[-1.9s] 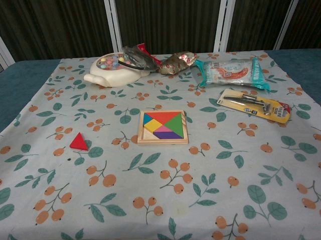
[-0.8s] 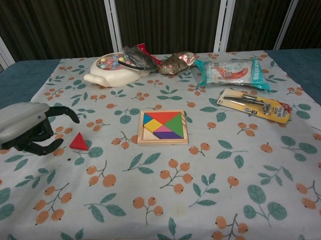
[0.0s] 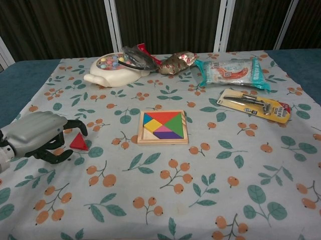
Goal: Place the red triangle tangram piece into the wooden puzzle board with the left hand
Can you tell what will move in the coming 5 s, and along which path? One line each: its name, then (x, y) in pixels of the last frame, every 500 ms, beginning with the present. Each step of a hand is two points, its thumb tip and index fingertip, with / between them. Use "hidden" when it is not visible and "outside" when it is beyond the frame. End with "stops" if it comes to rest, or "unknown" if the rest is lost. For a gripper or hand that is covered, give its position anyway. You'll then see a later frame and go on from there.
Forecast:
red triangle tangram piece: (79, 143) (79, 143) (80, 142) (82, 139) (94, 130) (113, 126) (133, 127) (142, 130) (148, 132) stops
left robot hand: (72, 151)/(86, 135) (76, 152)/(88, 138) (77, 149)/(88, 140) (80, 146)/(88, 137) (93, 137)/(101, 128) (113, 133)/(120, 123) (132, 134)/(138, 125) (141, 137)/(146, 127) (148, 139)/(153, 130) stops

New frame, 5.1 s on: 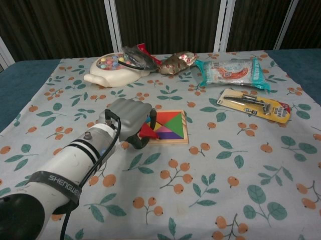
left robot hand: (147, 139)/(152, 130) (148, 140)/(154, 130) (141, 134)/(148, 123) (141, 133)/(150, 121) (143, 135)/(152, 124) (144, 135)/(152, 126) (142, 136)/(150, 128) (142, 136)/(149, 128) (136, 132)/(144, 123) (126, 133)/(134, 124) (130, 137)/(138, 128)

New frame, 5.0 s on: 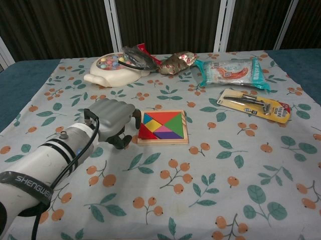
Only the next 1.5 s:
left robot hand: (130, 137)/(138, 128) (132, 139)/(140, 130) (111, 132)/(124, 115) (76, 125)/(97, 95)

